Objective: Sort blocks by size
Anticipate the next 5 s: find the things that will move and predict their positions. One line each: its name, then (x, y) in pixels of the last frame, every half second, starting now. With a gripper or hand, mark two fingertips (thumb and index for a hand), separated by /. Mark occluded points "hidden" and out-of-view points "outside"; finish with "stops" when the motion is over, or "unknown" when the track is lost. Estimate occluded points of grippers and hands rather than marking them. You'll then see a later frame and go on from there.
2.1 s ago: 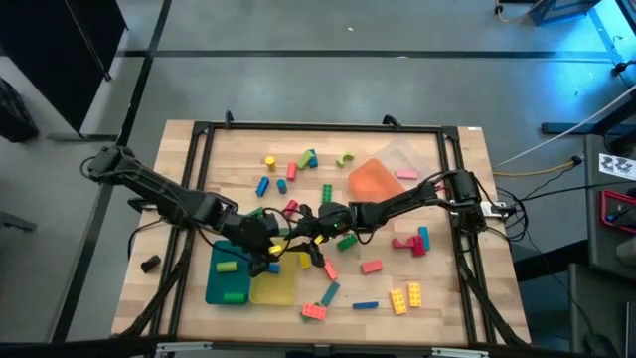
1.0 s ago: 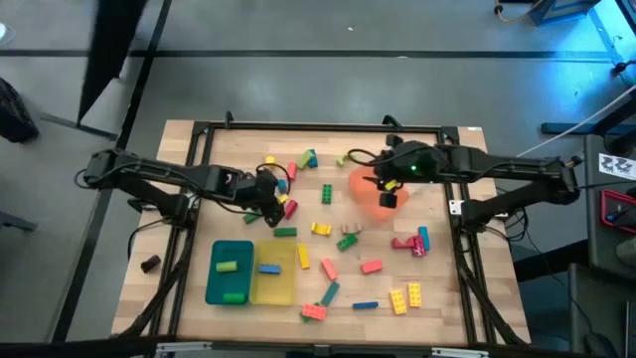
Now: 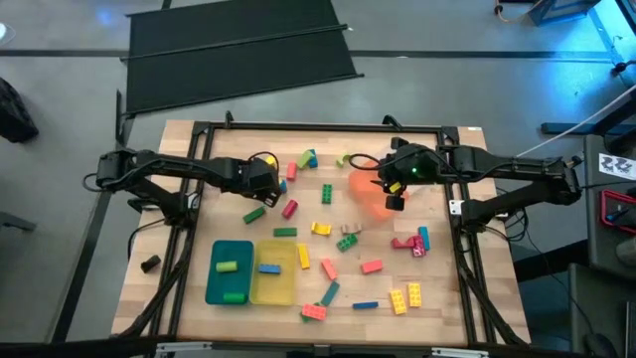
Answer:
blue studded brick: hidden hidden hidden (277, 185) (277, 210) (277, 251) (277, 285) stops
robot's left gripper: (259, 184)/(266, 188) (261, 184)/(268, 188) (254, 190)/(260, 193) (265, 185)/(268, 188) (282, 210)/(284, 214) (274, 259)/(275, 265) (279, 247)/(281, 255) (295, 215)/(297, 223) (309, 187)/(311, 196) (305, 165)/(308, 174) (297, 146)/(301, 154)
robot's right gripper: (372, 181)/(373, 169) (372, 181)/(373, 170) (372, 181)/(373, 170) (372, 181)/(373, 170) (379, 194)/(381, 184) (382, 203)/(383, 193) (395, 212)/(397, 202) (397, 228)/(398, 217) (401, 243)/(403, 233) (397, 230)/(402, 221) (412, 224)/(417, 216)

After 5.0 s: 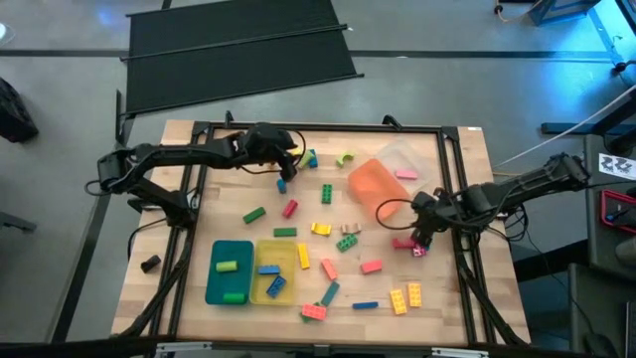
red arch block: (402, 244) (402, 244) (402, 244) (402, 244) (401, 245) (401, 245) (401, 245) (383, 207) hidden (374, 201) (374, 201)
robot's left gripper: (297, 146)/(301, 154) (296, 143)/(300, 151) (295, 144)/(300, 151) (298, 153)/(303, 160) (301, 159)/(305, 166) (301, 159)/(305, 166) (300, 157)/(305, 164) (295, 147)/(300, 153) (287, 142)/(293, 146) (279, 147)/(284, 153) (268, 149)/(275, 154)
robot's right gripper: (412, 224)/(417, 216) (424, 219)/(428, 210) (404, 238)/(405, 228) (406, 246)/(406, 237) (400, 251)/(399, 241) (401, 251)/(400, 242) (394, 247)/(394, 244) (384, 205)/(384, 202) (384, 188)/(385, 184) stops

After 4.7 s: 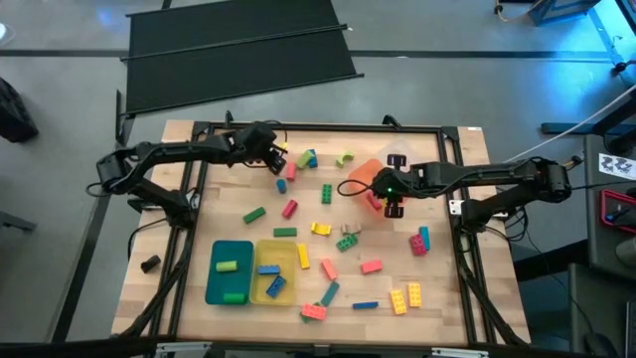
robot's left gripper: (272, 148)/(278, 153) (267, 150)/(274, 155) (266, 151)/(273, 156) (271, 147)/(277, 153) (268, 153)/(274, 158) (268, 155)/(274, 160) (269, 158)/(275, 164) (264, 160)/(263, 168) (261, 157)/(258, 165) (265, 160)/(261, 167) (268, 158)/(266, 165)

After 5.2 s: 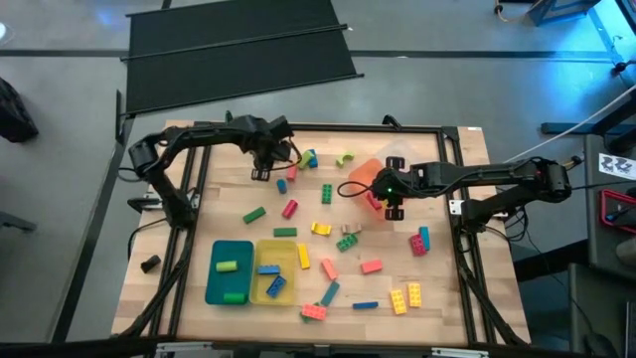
yellow cylinder block: hidden hidden (255, 261) hidden hidden hidden (237, 282) stops
green studded brick: (347, 242) (347, 242) (347, 242) (347, 242) (347, 242) (347, 242) (345, 241) (334, 240) (318, 240) (295, 247) (284, 252)
robot's left gripper: (271, 156)/(270, 163) (253, 211)/(254, 218) (235, 256)/(237, 266) (226, 259)/(230, 268) (241, 257)/(244, 267) (256, 261)/(258, 272) (258, 262)/(260, 272) (259, 260)/(262, 270) (261, 259)/(263, 269) (261, 253)/(263, 263) (260, 252)/(264, 262)
robot's right gripper: (379, 193)/(380, 185) (376, 193)/(376, 184) (376, 195)/(376, 186) (368, 207)/(367, 191) (360, 240)/(353, 224) (353, 250)/(345, 237) (353, 244)/(346, 231) (351, 245)/(347, 237) (322, 242)/(317, 233) (293, 252)/(288, 242) (288, 255)/(283, 245)

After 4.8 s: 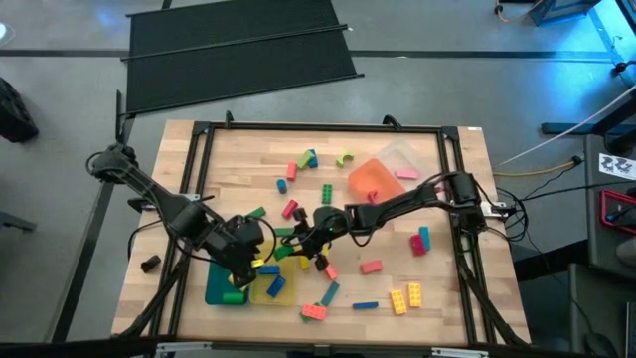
green studded brick: (284, 252) (283, 254) (274, 262) stops
robot's left gripper: (261, 252)/(263, 262) (260, 252)/(264, 262) (280, 252)/(282, 262) (313, 276)/(312, 288) (320, 302)/(317, 314) (320, 299)/(319, 311) (320, 301)/(318, 312) (318, 304)/(315, 315) (317, 306)/(314, 318) (319, 301)/(317, 313) (325, 306)/(322, 317)
robot's right gripper: (287, 255)/(283, 244) (287, 257)/(282, 243) (311, 230)/(307, 210) (362, 208)/(362, 186) (378, 206)/(377, 184) stops

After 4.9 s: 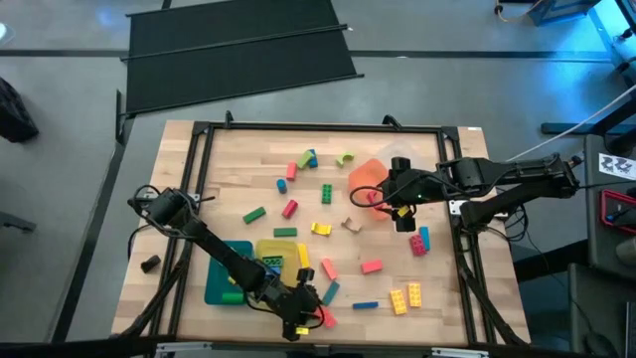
black fabric screen: (237, 50) (237, 50) (237, 50) (237, 50) (237, 50) (236, 49) (224, 42) (178, 31) (162, 26) (139, 25) (121, 27)
green studded brick: (273, 262) hidden hidden hidden hidden hidden (273, 262) (273, 262) (273, 262) (280, 260) (296, 256)
human hand on the right: outside outside (444, 34)/(444, 43) (363, 26)/(364, 34) (336, 23)/(340, 29) (342, 68)/(347, 74) (343, 63)/(347, 68) outside outside outside outside
robot's left gripper: (324, 305)/(321, 316) (331, 303)/(329, 315) (328, 286)/(329, 298) (333, 293)/(332, 310) (317, 304)/(316, 320) (314, 293)/(314, 309) (315, 299)/(317, 314) stops
robot's right gripper: (379, 209)/(378, 187) (379, 209)/(378, 187) (380, 210)/(378, 188) (380, 210)/(379, 188) (382, 210)/(380, 188) (383, 210)/(381, 188) (383, 210)/(381, 188) (395, 202)/(395, 180) (409, 195)/(412, 173) (406, 204)/(409, 184) (404, 205)/(407, 186)

